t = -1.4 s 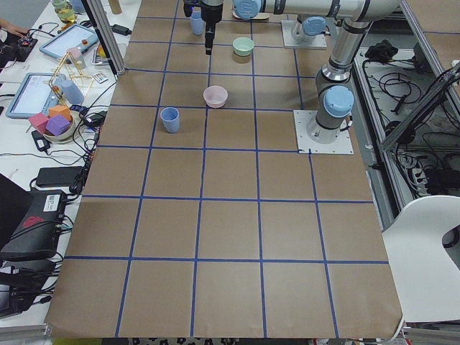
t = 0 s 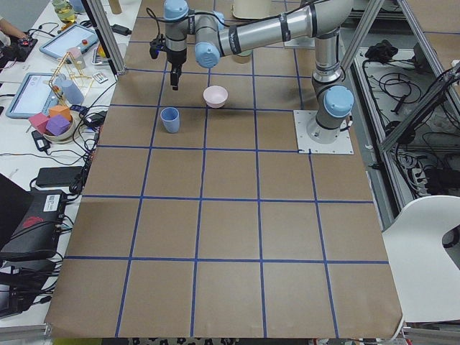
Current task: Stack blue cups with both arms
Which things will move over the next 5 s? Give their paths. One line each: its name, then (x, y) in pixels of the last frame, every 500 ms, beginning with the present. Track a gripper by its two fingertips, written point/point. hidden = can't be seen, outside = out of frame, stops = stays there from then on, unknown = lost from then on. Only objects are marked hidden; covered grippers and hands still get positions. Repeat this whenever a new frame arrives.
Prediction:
blue cup: (170, 120) (170, 120) (170, 118) (173, 103) (179, 71) (211, 61) (228, 62) (231, 64) stops
blue cup: hidden (197, 23) (197, 23) (197, 23) hidden (197, 23) (197, 23) (198, 21) (197, 17) (207, 22) (218, 29)
robot's left gripper: (176, 90)/(179, 76) (173, 111)/(176, 98) (173, 115)/(175, 109) (170, 99)/(171, 98) (179, 60)/(179, 59) (218, 53)/(218, 53) (229, 56)/(229, 55) (224, 55)/(222, 46) (209, 43)/(208, 31) (208, 41)/(208, 27) (209, 51)/(208, 36)
robot's right gripper: outside outside (197, 1)/outside (188, 6)/outside (195, 11)/(197, 2) (199, 18)/(199, 10) (199, 22)/(199, 14) (198, 18)/(198, 17) (198, 11)/(198, 10) (211, 11)/(211, 11) (228, 27)/(228, 27)

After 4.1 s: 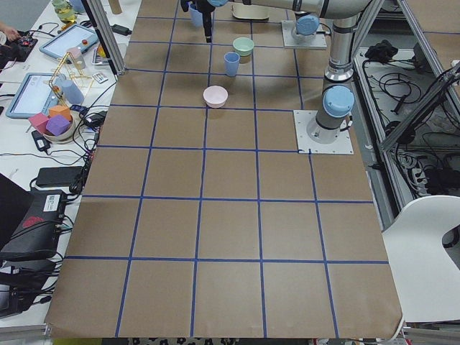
blue cup: (197, 16) (209, 23) (221, 31) (232, 38) (233, 42) (232, 45) (231, 48) (231, 54) stops
robot's left gripper: (208, 42)/(207, 29) (209, 44)/(208, 30) (210, 51)/(208, 37) stops
robot's right gripper: (199, 10)/(199, 9) (214, 14)/(214, 13) (230, 30)/(230, 29) (235, 35)/(235, 34) (233, 38)/(233, 38) (233, 41)/(233, 40) (233, 42)/(233, 42) (227, 42)/(228, 35) (211, 18)/(214, 9) outside outside

